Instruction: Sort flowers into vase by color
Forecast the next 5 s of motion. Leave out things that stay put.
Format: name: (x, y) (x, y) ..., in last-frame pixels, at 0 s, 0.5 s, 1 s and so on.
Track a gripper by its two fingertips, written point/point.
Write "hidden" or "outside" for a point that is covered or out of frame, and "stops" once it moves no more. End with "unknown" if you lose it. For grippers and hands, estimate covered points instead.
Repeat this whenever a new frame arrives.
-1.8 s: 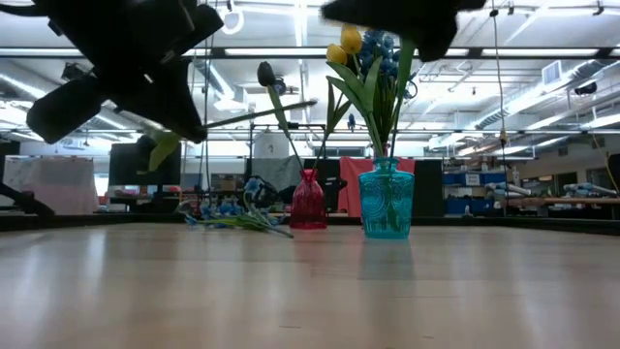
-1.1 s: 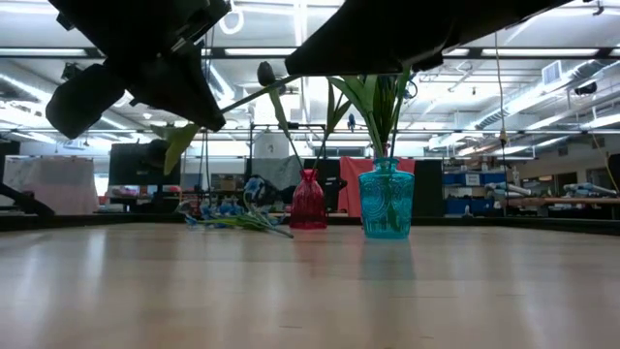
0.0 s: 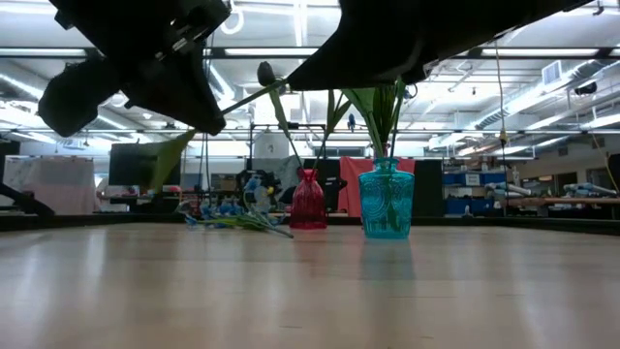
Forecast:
black tulip: (207, 128) (199, 144) (215, 134) (230, 113) (239, 90) (245, 68) (242, 53) (241, 47) (248, 40) (260, 38) (274, 43)
robot's left gripper: (222, 126)/(218, 131) (234, 76)/(225, 87) outside (193, 129)/(194, 99) (225, 121)/(232, 96) (247, 79)/(250, 51) (258, 52)/(259, 23) (258, 43)/(258, 33) (258, 40)/(258, 38) (263, 32)/(263, 31) (276, 37)/(276, 36)
robot's right gripper: (296, 83)/(296, 83) (298, 89)/(298, 89) (311, 86)/(312, 86) (314, 70)/(315, 70) (331, 41)/(332, 40) (323, 22)/(323, 22) (320, 21)/(321, 21) (320, 21)/(321, 21) (311, 19)/(322, 18) outside outside

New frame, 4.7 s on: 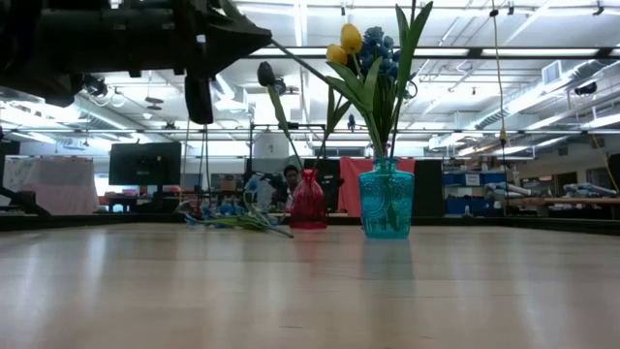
black tulip: (267, 39) (279, 47) (279, 49) (273, 50) (268, 68) (268, 70) (268, 59) (270, 44) (273, 48) (275, 52) (279, 60)
yellow tulip: (403, 76) (403, 76) (402, 76) (401, 78) (394, 82) (404, 85) (412, 88) stops
robot's left gripper: (270, 36)/(270, 35) (279, 42)/(279, 41) (290, 43)/(290, 42) (277, 52)/(277, 51) (275, 76)/(275, 75) (270, 88)/(270, 88) (271, 56)/(271, 56) (271, 37)/(271, 37) (281, 52)/(281, 52) (281, 51)/(281, 51) (281, 58)/(281, 58)
robot's right gripper: outside outside outside outside outside outside/(376, 10) outside/(373, 9) outside outside outside outside

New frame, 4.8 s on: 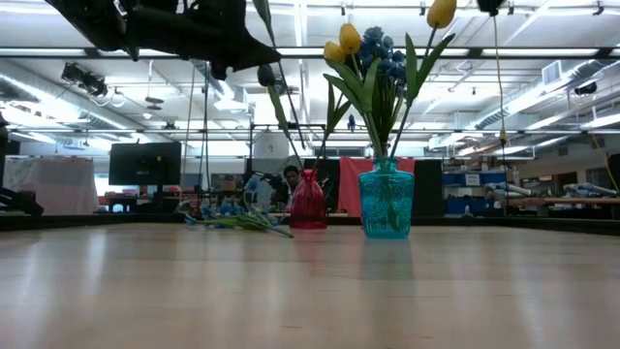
black tulip: (276, 54) (284, 68) (292, 82) (299, 96) (303, 108) (306, 112) stops
robot's left gripper: (280, 56)/(281, 56) (287, 67)/(287, 67) (298, 91)/(298, 91) (304, 122)/(304, 122) (308, 138)/(309, 138) (305, 141)/(311, 141) (296, 131)/(301, 129) (276, 172)/(277, 165) (247, 199)/(255, 194) (237, 194)/(245, 185) (237, 194)/(245, 186)
robot's right gripper: outside (480, 26)/(469, 61) (459, 44)/(449, 80) (458, 33)/(446, 71) (458, 33)/(446, 71) (458, 33)/(446, 71) (457, 28)/(445, 66) (459, 50)/(448, 83) (463, 157)/(462, 169) (423, 164)/(427, 171) (387, 183)/(397, 186)

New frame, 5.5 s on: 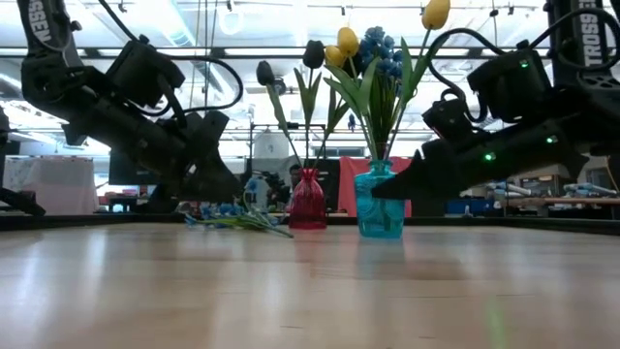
teal glass vase: (380, 201) (393, 189) (406, 178) (420, 173) (435, 171) (447, 174) (447, 195) (447, 202) (441, 205) (439, 205) (434, 205)
yellow tulip: (408, 93) (425, 80) (443, 67) (459, 65) (476, 70) (488, 79) (481, 101) (480, 109) (477, 116) (477, 116) (472, 113)
yellow tulip: (363, 104) (378, 88) (392, 72) (416, 66) (445, 66) (466, 71) (456, 95) (454, 104) (451, 111) (454, 111) (443, 110)
yellow tulip: (358, 113) (371, 98) (383, 82) (402, 79) (425, 85) (441, 95) (434, 121) (433, 128) stops
robot's right gripper: (372, 193)/(383, 192) (370, 193)/(380, 192) (391, 189)/(397, 188) (436, 143)/(426, 151) (437, 154)/(448, 152) (433, 167)/(453, 165) (434, 191)/(454, 188) (435, 197)/(456, 193) (430, 201)/(451, 198) (434, 207)/(459, 202) (429, 204)/(454, 205)

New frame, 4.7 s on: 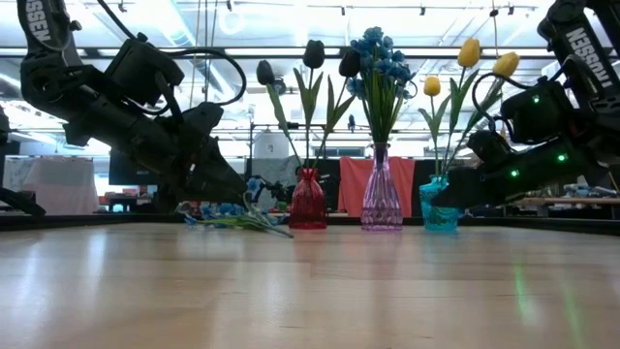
teal glass vase: (439, 205) (432, 205) (424, 204) (419, 204) stops
purple glass vase: (382, 192) (382, 192) (382, 192) (380, 192) (376, 192) (372, 192) (374, 188) (382, 185) (391, 158) (404, 150) (420, 159)
blue flower bunch: (381, 92) (381, 92) (380, 92) (377, 92) (372, 90) (367, 89) (363, 76) (364, 63) (375, 39) (385, 32) (393, 41)
yellow tulip: (478, 116) (469, 111) (454, 105) (445, 102) (442, 104) stops
yellow tulip: (455, 111) (437, 109) (420, 109) (410, 109) (408, 110) stops
black tulip: (283, 120) (283, 120) (283, 120) (283, 120) (283, 120) (283, 119) (288, 118) (297, 116) stops
black tulip: (332, 118) (332, 118) (332, 118) (331, 118) (329, 117) (328, 116) (316, 117) (301, 120) stops
robot's left gripper: (240, 200)/(247, 189) (239, 200)/(247, 189) (239, 200)/(247, 189) (240, 199)/(247, 188) (240, 199)/(247, 188) (240, 199)/(247, 188) (240, 200)/(247, 188) (252, 202)/(264, 190) (259, 224)/(271, 211) (254, 226)/(267, 214) (278, 211)/(291, 205)
robot's right gripper: (431, 204)/(454, 202) (428, 202)/(451, 206) (403, 189)/(418, 194) (365, 194)/(385, 191) (360, 198)/(378, 194) (360, 197)/(376, 195) (362, 187)/(375, 188) (371, 187)/(381, 186) (373, 152)/(383, 150) (402, 143)/(409, 144) (408, 159)/(414, 156)

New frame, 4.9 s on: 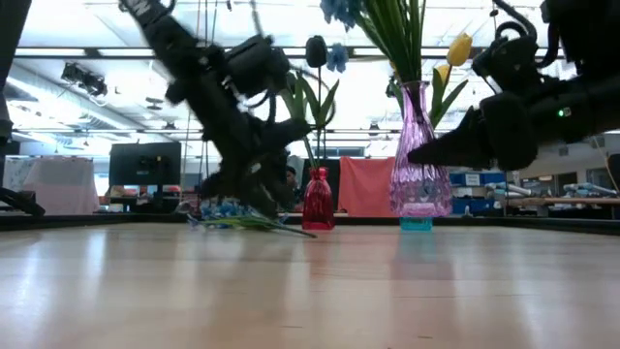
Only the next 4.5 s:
purple glass vase: (419, 159) (421, 161) (422, 164) (423, 168) (431, 177) (440, 183) stops
blue flower bunch: (242, 218) (242, 218) (233, 219) (221, 219) (199, 218) (176, 211) (173, 199) (175, 186) (180, 152) (171, 127)
blue flower bunch: (393, 41) (394, 42) (394, 45) (393, 48) (413, 55) (420, 60) stops
robot's left gripper: (278, 218)/(292, 210) (274, 199)/(275, 202) (280, 222)/(272, 230) (267, 230)/(263, 233) (249, 234)/(248, 234) (226, 230)/(225, 231) (232, 212)/(231, 213) (232, 181)/(231, 182) (247, 126)/(246, 127) (234, 91)/(233, 91)
robot's right gripper: (407, 155)/(413, 153) (410, 158)/(415, 156) (410, 158)/(414, 160) (411, 163)/(415, 165) (414, 172)/(420, 176) (425, 191)/(426, 191) (429, 164)/(430, 170) (466, 124)/(458, 138) (491, 7)/(457, 67) outside

